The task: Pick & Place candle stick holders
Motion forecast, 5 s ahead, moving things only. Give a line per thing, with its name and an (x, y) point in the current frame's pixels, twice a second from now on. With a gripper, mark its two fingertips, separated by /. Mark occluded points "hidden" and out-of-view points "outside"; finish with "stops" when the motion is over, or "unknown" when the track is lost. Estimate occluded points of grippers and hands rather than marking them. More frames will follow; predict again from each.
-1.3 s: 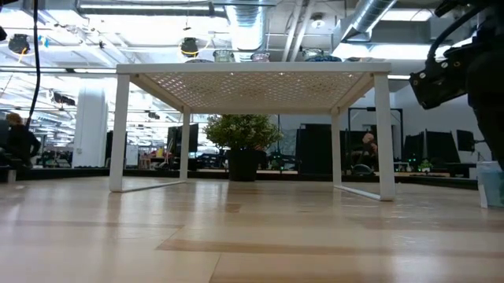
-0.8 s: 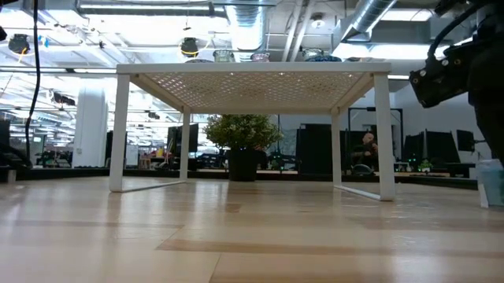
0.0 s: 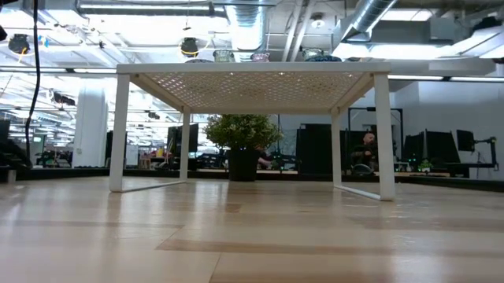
green candle in glass jar: hidden hidden hidden (196, 24) (201, 34) (202, 36) (203, 46) (201, 50) stops
robot's right gripper: outside outside outside/(213, 5) (184, 13)/(202, 38) (191, 25)/(210, 46) (192, 28)/(211, 48) (191, 29)/(212, 49) (191, 22)/(213, 44) outside outside outside

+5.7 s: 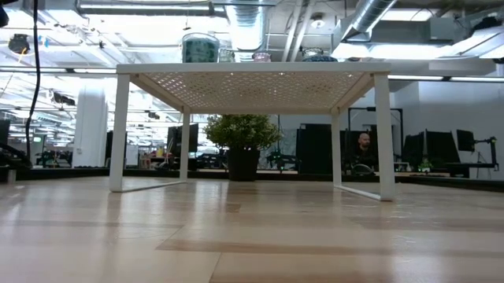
purple candle in glass jar: hidden hidden hidden hidden hidden hidden (463, 0) (367, 3) (269, 11) (263, 22) (258, 34)
robot's right gripper: outside outside outside outside outside outside outside outside (257, 1)/(263, 24) (246, 14)/(256, 33) (242, 35)/(253, 51)

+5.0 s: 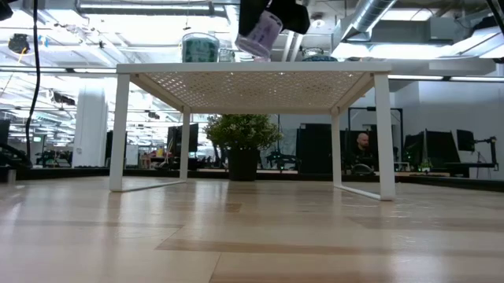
purple candle in glass jar: (258, 34) (257, 42) (262, 48) stops
robot's right gripper: (242, 35)/(253, 51) (239, 45)/(253, 60) (245, 50)/(259, 65) (246, 45)/(260, 62) outside outside outside outside outside outside outside

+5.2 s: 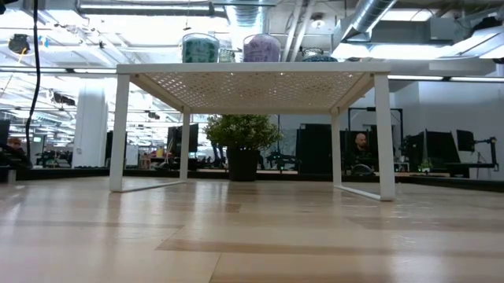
yellow candle in glass jar: hidden hidden hidden (370, 13) (354, 25) (339, 37) (336, 42) (333, 46) stops
robot's right gripper: outside outside outside (363, 7)/(372, 34) (343, 22)/(356, 43) (331, 44)/(344, 63) (326, 47)/(340, 65) (327, 46)/(341, 66) (330, 40)/(344, 61) outside outside

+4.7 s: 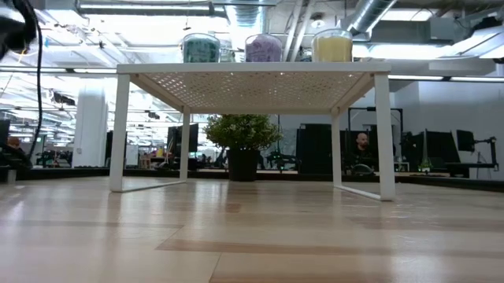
robot's right gripper: outside outside outside outside outside/(412, 10) (448, 24)/(411, 50) (448, 32)/(411, 58) stops

